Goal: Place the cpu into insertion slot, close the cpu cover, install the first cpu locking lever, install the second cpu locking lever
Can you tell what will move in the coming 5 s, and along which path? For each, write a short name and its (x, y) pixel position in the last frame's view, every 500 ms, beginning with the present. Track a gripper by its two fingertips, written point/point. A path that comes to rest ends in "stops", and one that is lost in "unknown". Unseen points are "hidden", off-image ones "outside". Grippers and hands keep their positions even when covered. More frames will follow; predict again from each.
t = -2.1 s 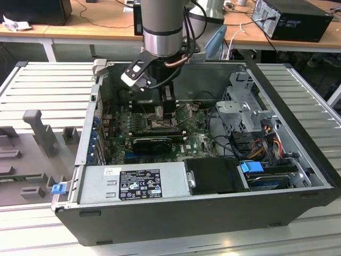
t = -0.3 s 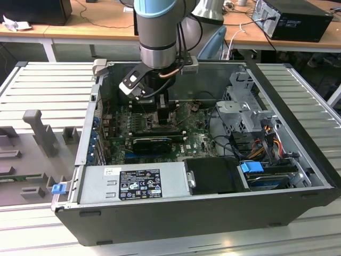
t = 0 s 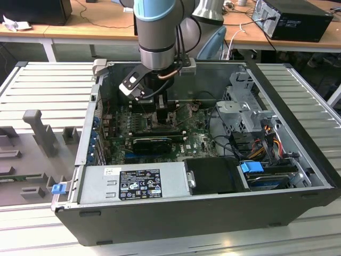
gripper: (162, 124)/(161, 113) (162, 126)/(160, 116) (162, 127)/(160, 117) (162, 127)/(160, 117) (162, 127)/(160, 114) (162, 123)/(161, 117) (161, 118)/(161, 118) (161, 117)/(161, 117) (164, 116)/(163, 116) (167, 116)/(167, 116) (167, 114)/(167, 114)

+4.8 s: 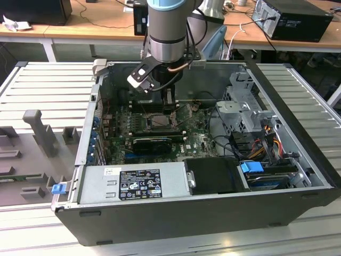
gripper: (167, 115)/(167, 114) (167, 113)/(167, 113) (167, 113)/(167, 112) (167, 112)/(167, 112) (167, 111)/(167, 111) (167, 111)/(167, 111) (169, 110)/(169, 110) (169, 109)/(169, 109) (170, 109)/(170, 109) (173, 109)/(173, 108) (173, 106)/(173, 106)

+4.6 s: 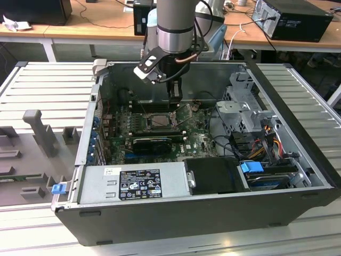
gripper: (173, 108)/(173, 108) (173, 106)/(173, 106) (174, 106)/(174, 105) (176, 105)/(176, 105) (177, 105)/(177, 105) (178, 105)/(178, 105) (179, 105)/(179, 105) (182, 105)/(181, 105) (183, 105)/(183, 104) (185, 104)/(185, 104) (186, 104)/(186, 104)

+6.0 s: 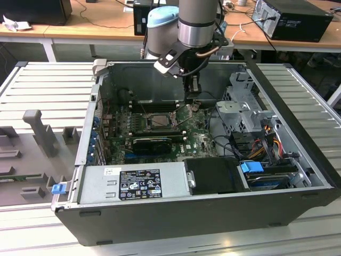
gripper: (188, 104)/(188, 104) (190, 104)/(190, 103) (193, 104)/(193, 103) (195, 103)/(195, 103) (195, 104)/(195, 104) (195, 104)/(195, 104) (196, 104)/(196, 104) (199, 106)/(199, 105) (198, 111)/(198, 111) (196, 111)/(196, 111) (195, 112)/(195, 111)

